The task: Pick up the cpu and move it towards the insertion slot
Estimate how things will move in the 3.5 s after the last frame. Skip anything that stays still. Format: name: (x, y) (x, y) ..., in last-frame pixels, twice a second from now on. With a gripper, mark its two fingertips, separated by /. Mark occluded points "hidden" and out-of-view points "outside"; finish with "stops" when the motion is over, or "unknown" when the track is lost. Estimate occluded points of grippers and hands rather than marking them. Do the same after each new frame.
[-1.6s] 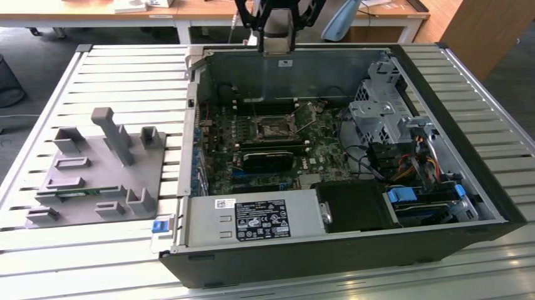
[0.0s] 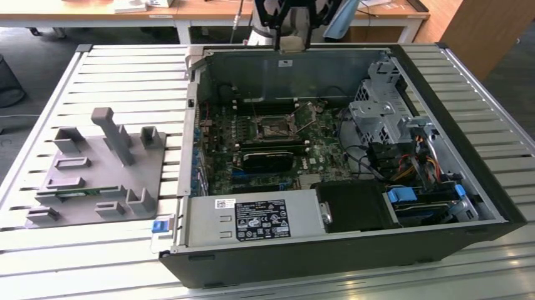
square silver CPU: (292, 44) (295, 43) (299, 42) (303, 42) (304, 41) (295, 42) (290, 43) (288, 44)
gripper: (305, 46)/(280, 47) (310, 45)/(284, 46) (314, 44)/(289, 45) (317, 43)/(292, 44) (316, 44)/(291, 44) (306, 44)/(281, 45) (302, 45)/(277, 45) (298, 46)/(273, 47)

